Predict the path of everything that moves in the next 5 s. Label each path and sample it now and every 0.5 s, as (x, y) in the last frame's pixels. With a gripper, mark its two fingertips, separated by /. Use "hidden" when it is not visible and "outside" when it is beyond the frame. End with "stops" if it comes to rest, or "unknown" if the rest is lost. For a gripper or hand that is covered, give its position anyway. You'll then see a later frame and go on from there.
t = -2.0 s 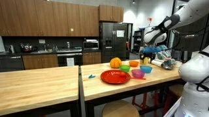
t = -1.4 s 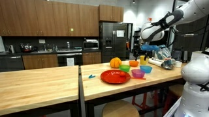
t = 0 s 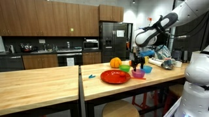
gripper: (142, 69)/(135, 71) (142, 71)/(135, 74) (142, 71)/(135, 74) (140, 70)/(134, 72) (139, 68)/(132, 70) (139, 65)/(133, 67) (138, 63)/(132, 65) (140, 60)/(133, 62) (143, 61)/(135, 62) (144, 63)/(136, 63) (144, 64)/(136, 63)

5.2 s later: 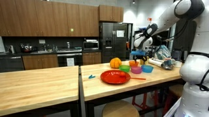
orange bowl: (134, 64) (134, 64) (134, 64) (132, 64) (130, 63) (129, 62) (128, 60) (129, 58) stops
gripper: (144, 64)/(136, 63) (143, 66)/(137, 65) (139, 66)/(138, 66) (137, 65)/(137, 65) (135, 65)/(135, 65) (134, 64)/(134, 64) (133, 61)/(133, 60) (134, 59)/(134, 59) (134, 57)/(134, 57) stops

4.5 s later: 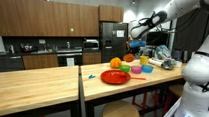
gripper: (135, 57)/(134, 57) (135, 57)/(134, 57) (135, 57)/(134, 57) (133, 58)/(133, 58) (134, 56)/(134, 56) (135, 55)/(135, 55) (134, 54)/(133, 54) (131, 54)/(131, 54) stops

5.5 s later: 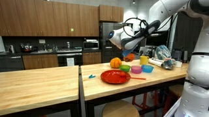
orange bowl: (129, 58) (133, 56) (139, 57) (141, 58) (143, 59) (143, 60) (142, 60) (144, 59) (145, 58) (148, 58) (152, 57)
gripper: (133, 53)/(132, 53) (137, 52)/(137, 52) (143, 53)/(143, 53) (146, 53)/(145, 53) (146, 54)/(146, 54) (146, 55)/(145, 55) (145, 55)/(145, 55) (145, 55)/(145, 55) (148, 53)/(148, 54) (152, 52)/(152, 53) (156, 53)/(155, 53)

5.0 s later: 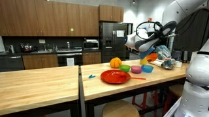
gripper: (156, 53)/(155, 53) (157, 53)/(156, 53) (156, 54)/(155, 54) (154, 53)/(154, 54) (155, 53)/(154, 53) (154, 52)/(154, 52) (153, 51)/(153, 51) (152, 50)/(152, 51) (154, 51)/(153, 51) (156, 56)/(156, 56) (157, 59)/(157, 59)

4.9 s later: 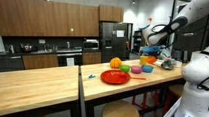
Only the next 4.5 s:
orange bowl: (151, 59) (152, 60) (153, 62) (153, 64) (153, 65) stops
gripper: (157, 59)/(157, 59) (158, 60)/(157, 60) (159, 63)/(159, 63) (159, 66)/(158, 65) (159, 66)/(158, 66) (158, 66)/(158, 66) (158, 65)/(157, 65) (160, 64)/(154, 63) (157, 61)/(148, 59) (155, 58)/(145, 58)

